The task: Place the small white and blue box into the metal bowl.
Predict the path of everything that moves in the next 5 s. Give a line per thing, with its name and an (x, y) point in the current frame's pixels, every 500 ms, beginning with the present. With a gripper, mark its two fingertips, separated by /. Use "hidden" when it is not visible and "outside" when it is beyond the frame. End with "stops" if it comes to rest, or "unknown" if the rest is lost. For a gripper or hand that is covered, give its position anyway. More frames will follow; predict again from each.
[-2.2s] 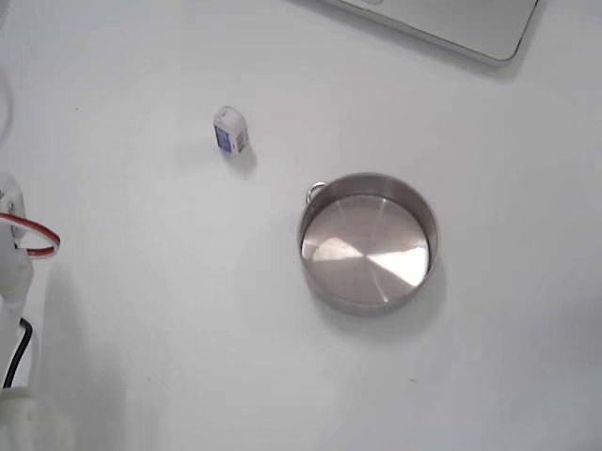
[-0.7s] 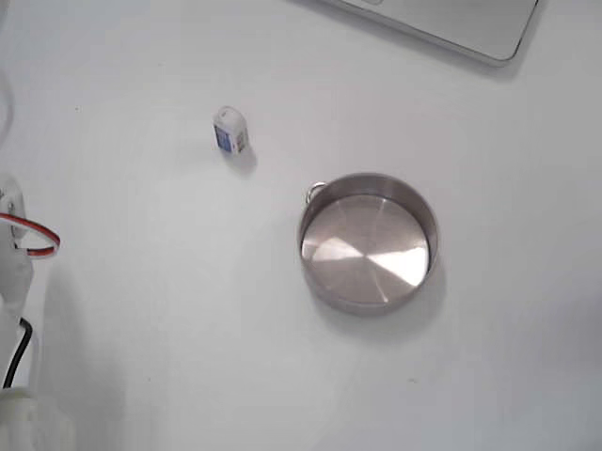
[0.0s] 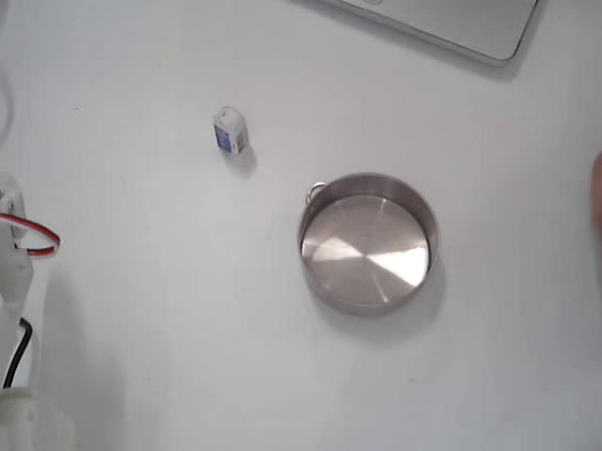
white robot gripper: outside outside (95, 92)/(103, 93) (112, 88)/(121, 90) (141, 82)/(150, 85) (170, 76)/(179, 81) (198, 89)/(224, 97) (204, 130)/(247, 140) (202, 135)/(255, 147) (203, 127)/(262, 140) (213, 113)/(270, 125)

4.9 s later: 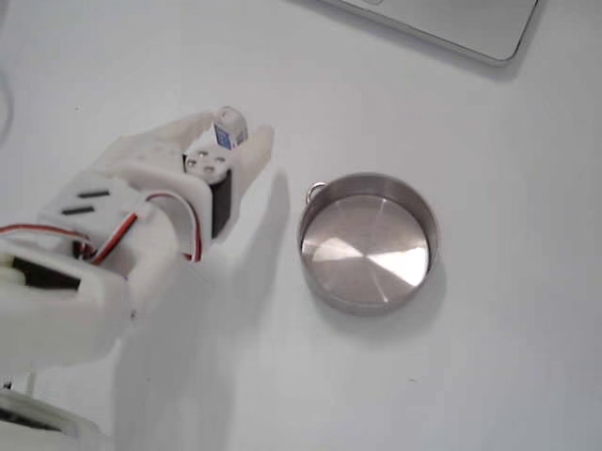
small white and blue box: (230, 131) (230, 131) (229, 128) (257, 138) (292, 150) (327, 162) (367, 221) (372, 196) (348, 225) (356, 235) (364, 244)
white robot gripper: (212, 115)/(269, 127) (217, 106)/(276, 118) (216, 105)/(258, 116) (247, 115)/(283, 129) (286, 127)/(318, 145) (325, 140)/(354, 162) (371, 197)/(395, 221) (381, 161)/(410, 187) (372, 156)/(407, 185) outside outside

